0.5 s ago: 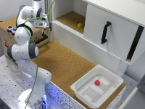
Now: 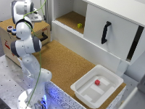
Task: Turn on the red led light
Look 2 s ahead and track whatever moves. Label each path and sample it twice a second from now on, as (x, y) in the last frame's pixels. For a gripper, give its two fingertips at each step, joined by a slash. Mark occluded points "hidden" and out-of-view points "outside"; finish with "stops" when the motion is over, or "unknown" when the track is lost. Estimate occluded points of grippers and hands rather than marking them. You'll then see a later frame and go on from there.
gripper: (33, 24)/(25, 25) (24, 21)/(16, 22) (17, 20)/(9, 21) (14, 20)/(7, 21) (10, 21)/(9, 21)

